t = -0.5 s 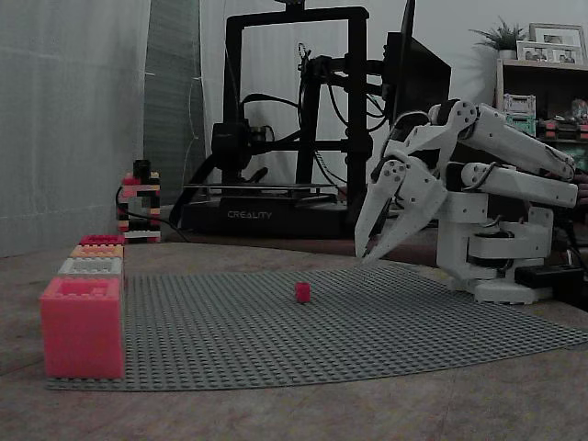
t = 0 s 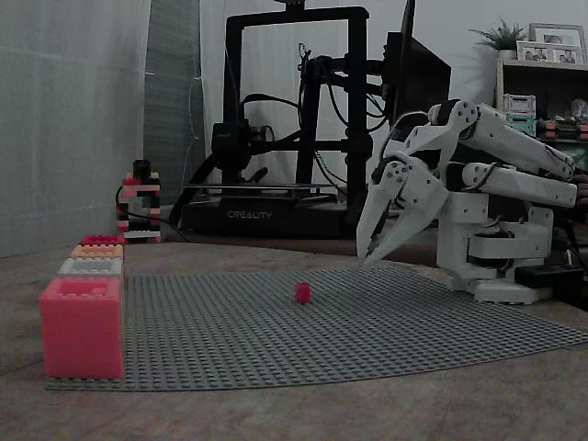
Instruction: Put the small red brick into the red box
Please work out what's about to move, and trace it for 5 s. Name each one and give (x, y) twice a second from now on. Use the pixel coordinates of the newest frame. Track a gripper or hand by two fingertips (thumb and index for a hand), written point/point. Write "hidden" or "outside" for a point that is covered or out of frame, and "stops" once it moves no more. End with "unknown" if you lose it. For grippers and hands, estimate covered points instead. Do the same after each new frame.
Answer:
small red brick: (302, 292) (302, 292) (302, 292) (302, 292) (302, 292) (296, 288) (218, 243) (138, 214) hidden hidden hidden
human hand: outside outside (562, 159)/(560, 149) (561, 158)/(557, 147) (559, 157)/(555, 145) (557, 155)/(553, 144) (545, 154)/(543, 143) (533, 157)/(531, 144) (536, 157)/(533, 145) (545, 156)/(542, 144) (554, 154)/(551, 143)
gripper: (364, 262)/(364, 262) (363, 264)/(361, 263) (328, 254)/(305, 248) (316, 277)/(291, 274) (317, 292)/(291, 290) (312, 301)/(295, 300) (236, 262)/(229, 259) (125, 208)/(122, 204) (101, 227)/(98, 222) (100, 230)/(93, 220) (146, 199)/(146, 199)

